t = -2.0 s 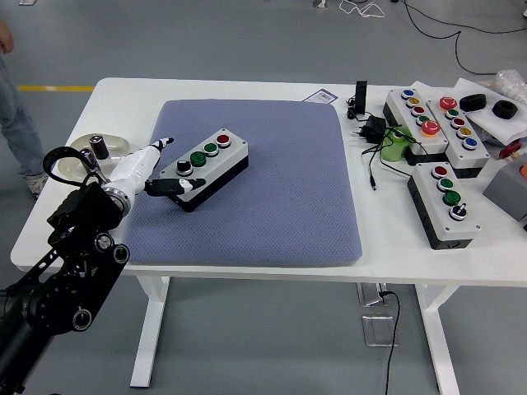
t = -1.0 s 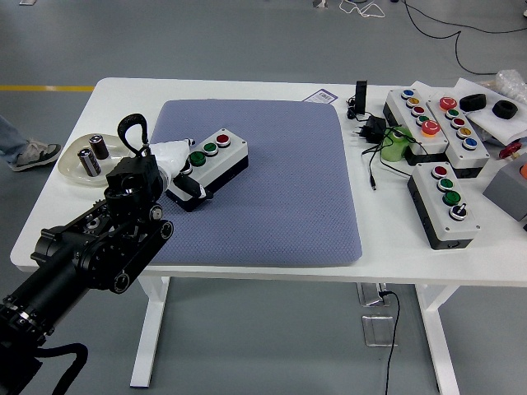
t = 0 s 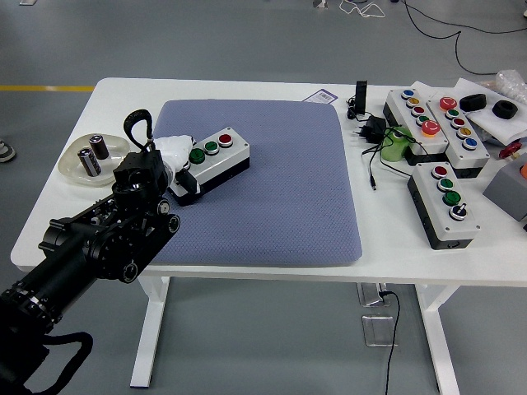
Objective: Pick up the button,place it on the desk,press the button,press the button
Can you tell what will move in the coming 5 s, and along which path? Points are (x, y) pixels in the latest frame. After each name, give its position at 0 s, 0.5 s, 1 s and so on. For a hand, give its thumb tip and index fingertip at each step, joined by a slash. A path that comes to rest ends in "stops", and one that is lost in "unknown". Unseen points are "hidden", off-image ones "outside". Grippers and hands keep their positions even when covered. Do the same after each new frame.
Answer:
grey four-button control box: (206, 166) (228, 157) (257, 162) (259, 189) (256, 188) (255, 190) (253, 192) (250, 192) (247, 196) stops
white and black robot hand: (196, 195)/(194, 142) (215, 185)/(216, 132) (237, 189)/(250, 134) (236, 211)/(258, 161) (236, 210)/(254, 159) (231, 211)/(256, 162) (228, 213)/(255, 165) (225, 214)/(251, 165) (226, 216)/(249, 168) (236, 212)/(247, 165) (233, 191)/(243, 139)

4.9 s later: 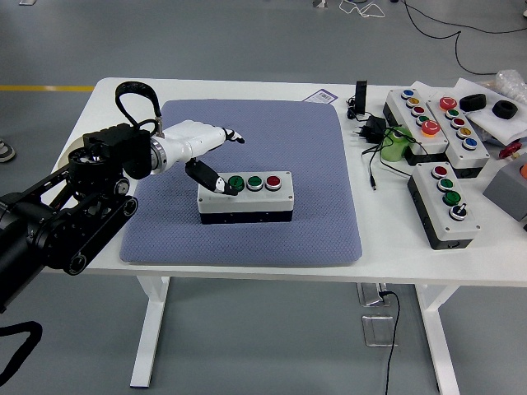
white and black robot hand: (236, 193)/(244, 142) (221, 183)/(240, 128) (227, 191)/(252, 153) (229, 200)/(257, 170) (229, 209)/(257, 179) (232, 212)/(260, 180) (243, 201)/(272, 169) (247, 202)/(275, 173) (248, 214)/(276, 180) (245, 202)/(272, 170) (240, 176)/(250, 136)

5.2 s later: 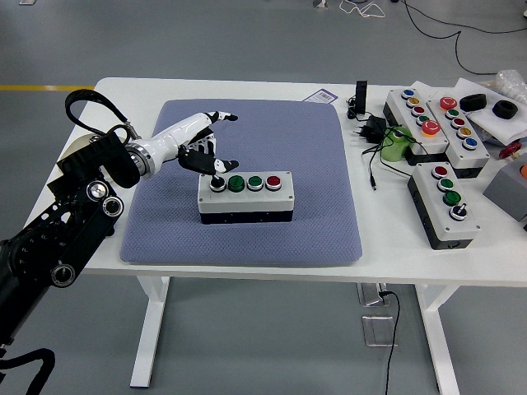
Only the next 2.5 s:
white and black robot hand: (237, 164)/(236, 118) (184, 111)/(179, 78) (157, 90)/(147, 84) (147, 89)/(136, 83) (148, 91)/(138, 85) (149, 95)/(139, 89)

